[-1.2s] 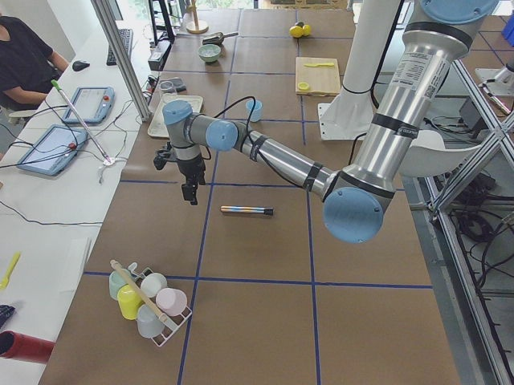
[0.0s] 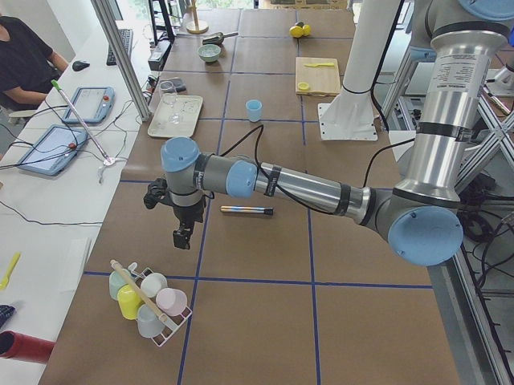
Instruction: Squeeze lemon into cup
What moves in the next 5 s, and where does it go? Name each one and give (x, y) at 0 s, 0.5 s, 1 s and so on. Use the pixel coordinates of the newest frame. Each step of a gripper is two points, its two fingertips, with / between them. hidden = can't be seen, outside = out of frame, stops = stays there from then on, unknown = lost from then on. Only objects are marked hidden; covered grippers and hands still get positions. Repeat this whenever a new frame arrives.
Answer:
robot's left gripper: (187, 247)/(199, 222) (189, 249)/(201, 224) (202, 259)/(212, 233) (211, 271)/(221, 244) (213, 275)/(223, 247) (222, 282)/(227, 253) stops

